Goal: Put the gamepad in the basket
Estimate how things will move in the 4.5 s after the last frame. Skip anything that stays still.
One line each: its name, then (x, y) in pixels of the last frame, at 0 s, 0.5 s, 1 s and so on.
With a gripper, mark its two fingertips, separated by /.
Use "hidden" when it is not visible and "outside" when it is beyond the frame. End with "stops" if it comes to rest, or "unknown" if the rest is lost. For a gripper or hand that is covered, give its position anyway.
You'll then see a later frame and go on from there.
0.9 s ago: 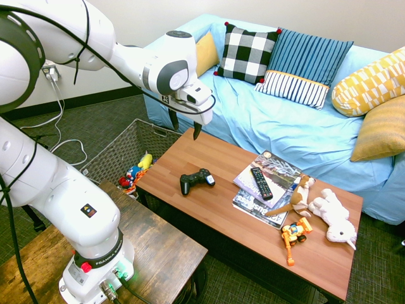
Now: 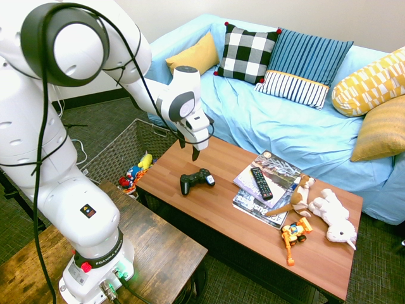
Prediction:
black gamepad: (197, 180) (197, 180) (197, 180) (197, 180) (196, 179) (174, 160) (144, 134) (128, 141) (129, 150) (132, 157)
gripper: (195, 157)/(184, 146) (195, 180)/(187, 168) (199, 185)/(193, 173) (200, 185)/(193, 173) (198, 184)/(193, 175) (197, 165)/(191, 158) (152, 127)/(144, 123) (133, 142)/(126, 138) (133, 150)/(126, 146) (134, 150)/(127, 145)

